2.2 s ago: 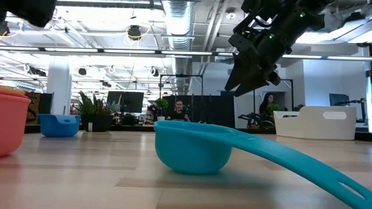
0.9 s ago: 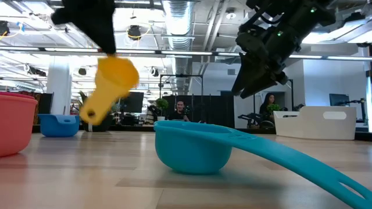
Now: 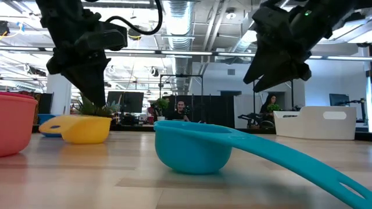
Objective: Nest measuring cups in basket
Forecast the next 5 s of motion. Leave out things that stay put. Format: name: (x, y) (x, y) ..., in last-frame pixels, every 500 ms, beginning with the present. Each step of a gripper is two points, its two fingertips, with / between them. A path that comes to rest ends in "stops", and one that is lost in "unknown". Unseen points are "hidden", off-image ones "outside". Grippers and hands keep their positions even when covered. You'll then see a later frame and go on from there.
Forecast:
blue measuring cup: (59, 125) (59, 125) (59, 125) (59, 125) (59, 125) (61, 125) (64, 124) (77, 100) (87, 65) (63, 52) (21, 55)
robot's left gripper: (105, 105)/(105, 105) (95, 94)/(98, 94) (86, 87)/(89, 90) (61, 92)/(63, 92) (50, 104)/(59, 105) (52, 118)/(57, 120) (61, 120)/(62, 121) (82, 96)/(82, 96) (95, 66)/(96, 66) (88, 46)/(88, 45) (19, 61)/(19, 60)
robot's right gripper: (245, 82)/(255, 91) (257, 71)/(267, 83) (253, 74)/(264, 86) (247, 83)/(259, 94) (246, 85)/(258, 95) (246, 85)/(258, 96) (238, 90)/(250, 98) (234, 92)/(245, 98) (228, 87)/(239, 93) (230, 83)/(240, 92) (234, 80)/(244, 90)

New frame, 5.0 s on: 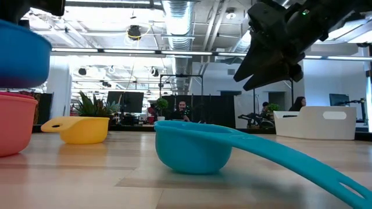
yellow measuring cup: (80, 129) (82, 129) (83, 129) (83, 129) (83, 129) (83, 129) (83, 129) (85, 129) (91, 124) (66, 40) (47, 38)
blue measuring cup: (19, 55) (13, 101) (13, 114) stops
robot's left gripper: (17, 62)/(17, 62) outside outside outside (107, 59)/(106, 58) (117, 86)/(114, 85) (106, 111)/(103, 111) (102, 123)/(99, 123) (106, 116)/(106, 116) (104, 50)/(104, 50) (52, 30)/(52, 30)
robot's right gripper: (234, 80)/(244, 90) (234, 80)/(244, 90) (234, 80)/(244, 90) (227, 78)/(238, 89) (218, 62)/(227, 73) (224, 80)/(233, 86) (225, 81)/(235, 87) stops

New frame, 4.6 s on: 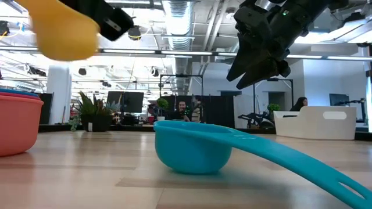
yellow measuring cup: (62, 28) (45, 39) (28, 51) (15, 65) (17, 86) (19, 97) (20, 99) (21, 107) stops
blue measuring cup: (13, 114) (13, 114) (13, 114) (14, 114) (18, 115) (21, 115) stops
large coral measuring cup: (16, 125) (16, 125) (16, 125) (17, 125) (21, 125) (23, 125) stops
magenta measuring cup: (15, 119) (15, 119) (15, 119) (15, 119) (19, 120) (22, 120) stops
robot's left gripper: (96, 40)/(96, 39) (49, 31)/(49, 31) (36, 38)/(36, 38) (35, 60)/(35, 60) (29, 86)/(29, 86) (40, 77)/(40, 77) (52, 76)/(33, 70) (133, 56)/(125, 50) (185, 110)/(192, 107) (178, 127)/(185, 126) (182, 132)/(182, 133)
robot's right gripper: (227, 80)/(237, 89) (226, 81)/(236, 89) (225, 81)/(235, 89) (227, 80)/(237, 88) (227, 79)/(237, 88) (227, 79)/(237, 89) (227, 79)/(237, 89) (227, 69)/(237, 80) (245, 52)/(254, 61) (252, 60)/(261, 67) (253, 60)/(262, 67)

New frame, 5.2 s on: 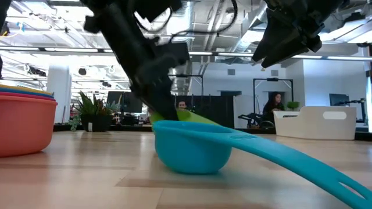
green measuring cup: (179, 122) (101, 41) (15, 51) (16, 69) (16, 88) (16, 99) stops
teal measuring cup: (227, 152) (227, 152) (227, 152) (227, 152) (227, 152) (227, 152) (225, 151) (214, 147) (182, 126) (149, 108) (99, 60)
robot's left gripper: (178, 125)/(179, 125) (127, 69)/(126, 68) (41, 63)/(34, 61) (37, 76)/(29, 74) (40, 84)/(31, 81) (80, 84)/(60, 78) (175, 55)/(169, 43) (220, 99)/(218, 88) (179, 145)/(175, 146) (162, 123)/(161, 123) (112, 69)/(112, 68)
robot's right gripper: (253, 60)/(263, 67) (251, 61)/(261, 67) (246, 64)/(257, 70) (246, 64)/(256, 70) (245, 62)/(255, 68) (245, 62)/(255, 68) (251, 58)/(260, 66) (259, 54)/(267, 64) (262, 55)/(270, 65) (262, 58)/(269, 67) (253, 63)/(262, 70)

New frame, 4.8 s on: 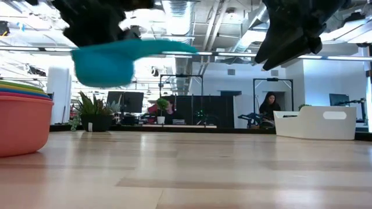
teal measuring cup: (117, 60) (71, 59) (25, 57) (10, 55) (14, 76) (15, 92) stops
robot's left gripper: (131, 81)/(130, 80) (67, 59)/(67, 59) (27, 62)/(22, 61) (29, 57)/(18, 56) (36, 53)/(22, 51) (107, 53)/(82, 51) (169, 71)/(165, 68) (189, 68)/(189, 62) (176, 96)/(176, 92) (175, 96)/(174, 92) (163, 91)/(164, 87)
robot's right gripper: (256, 62)/(265, 69) (252, 63)/(262, 70) (249, 59)/(258, 68) (246, 57)/(257, 67) (246, 57)/(257, 67) (246, 56)/(256, 67) (329, 67)/(339, 79) outside outside outside (319, 134)/(319, 134)

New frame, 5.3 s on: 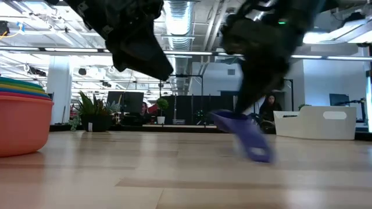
purple measuring cup: (245, 132) (200, 121) (182, 115) (175, 113) (120, 73) (43, 54) (16, 71) (13, 83) stops
robot's left gripper: (169, 75)/(172, 69) (180, 80)/(185, 75) (174, 88)/(177, 84) (174, 88)/(174, 88) (149, 72)/(149, 72) (48, 37)/(48, 37) outside outside outside outside outside
robot's right gripper: (236, 116)/(236, 116) (196, 95)/(196, 95) (186, 84)/(186, 85) (182, 79)/(182, 79) (185, 54)/(188, 62) (190, 58)/(194, 65) (187, 56)/(191, 64) (185, 61)/(190, 70) (122, 68)/(126, 81) (21, 97)/(25, 103) (29, 125)/(33, 130)

